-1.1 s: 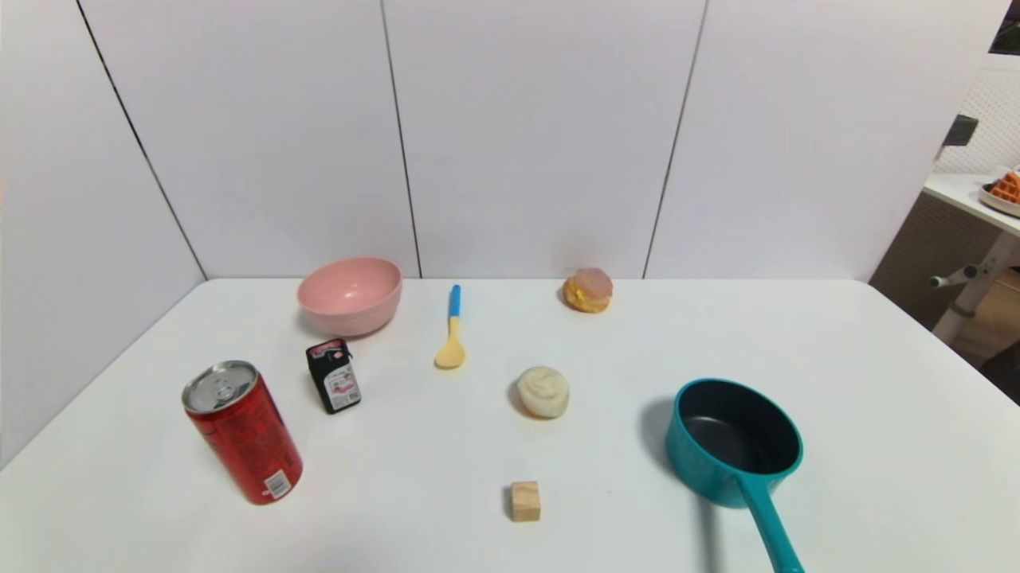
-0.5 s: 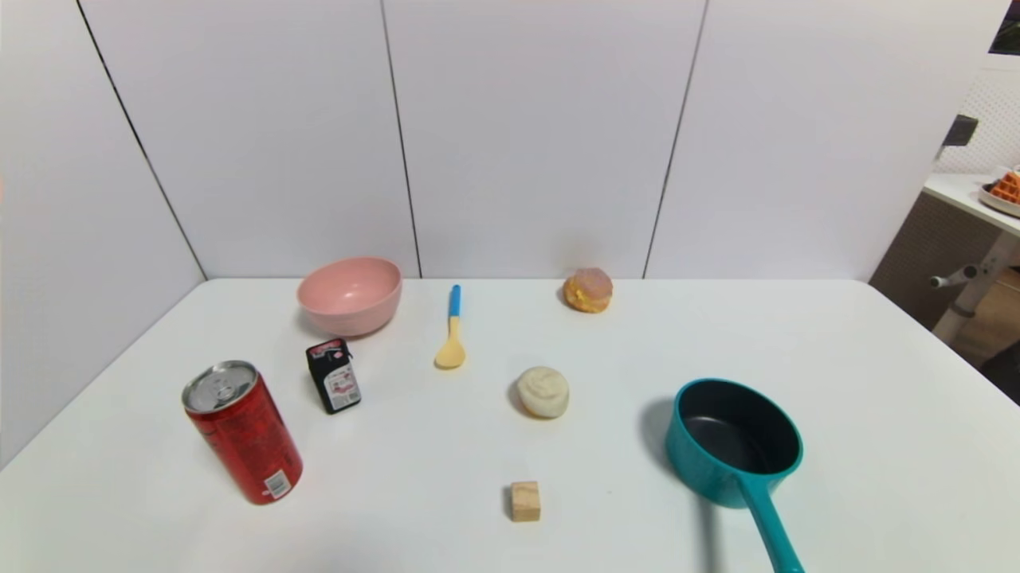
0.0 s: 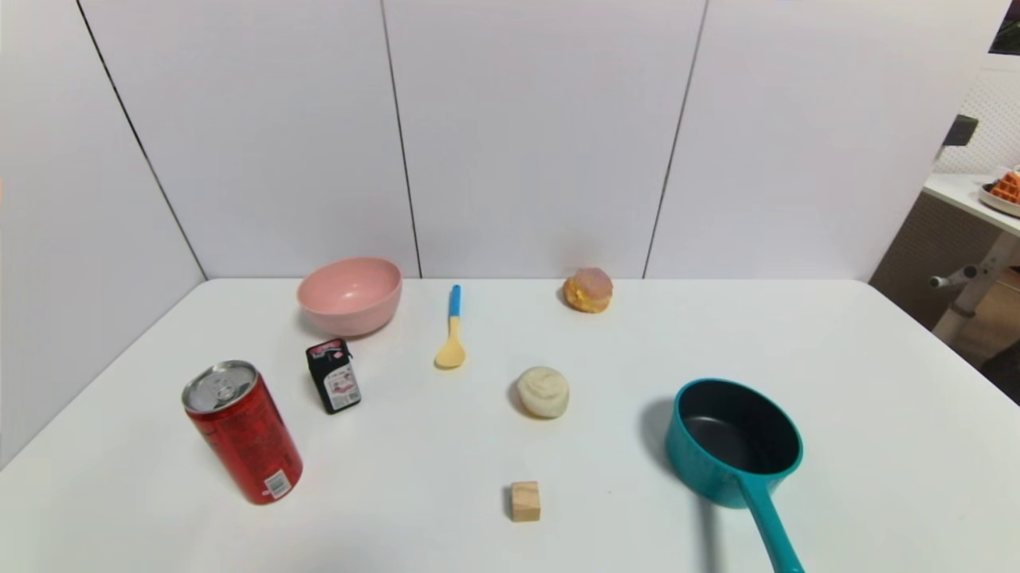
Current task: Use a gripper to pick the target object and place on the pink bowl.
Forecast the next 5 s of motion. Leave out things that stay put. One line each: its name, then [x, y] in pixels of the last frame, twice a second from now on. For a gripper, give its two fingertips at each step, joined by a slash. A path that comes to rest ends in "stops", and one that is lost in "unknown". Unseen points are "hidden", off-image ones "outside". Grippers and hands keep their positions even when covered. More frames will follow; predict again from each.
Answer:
robot's left gripper: outside outside outside/[24, 518] [99, 200]/[207, 267] [445, 156]/[537, 220] [638, 237]/[746, 303] [635, 303]/[743, 355] [639, 341]/[736, 393] [636, 377]/[725, 426] [644, 390]/[699, 420] [665, 393]/[672, 397]

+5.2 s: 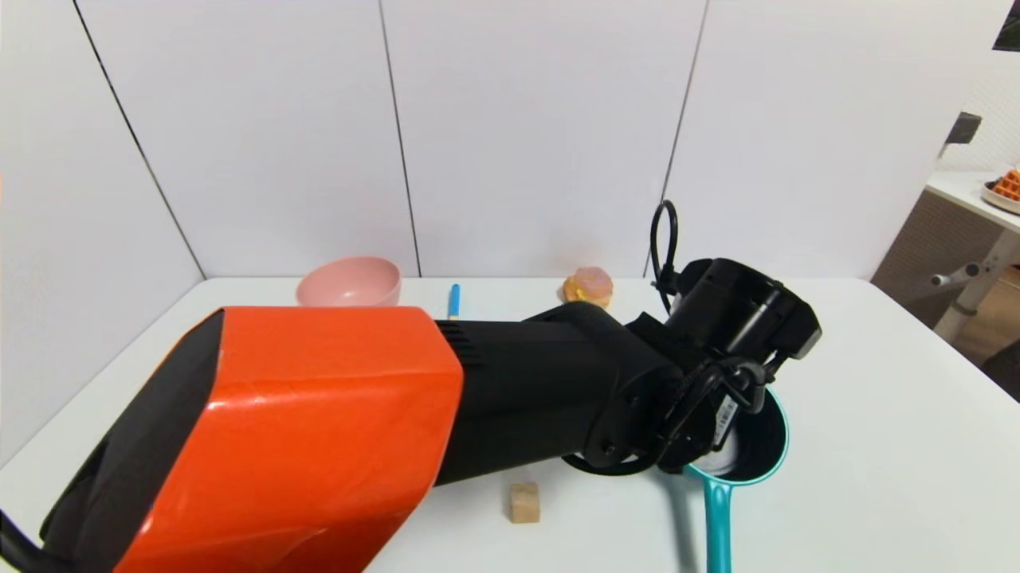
teal saucepan: [724, 447] [647, 319] [398, 215] [373, 251] [347, 288] stops
robot's left gripper: [667, 378]/[673, 380] [588, 260]/[594, 261] [357, 183]/[362, 183] [284, 203]/[289, 203] [292, 224]/[320, 225] [253, 165]/[315, 167] [71, 119]/[183, 120] outside/[91, 411] outside outside outside

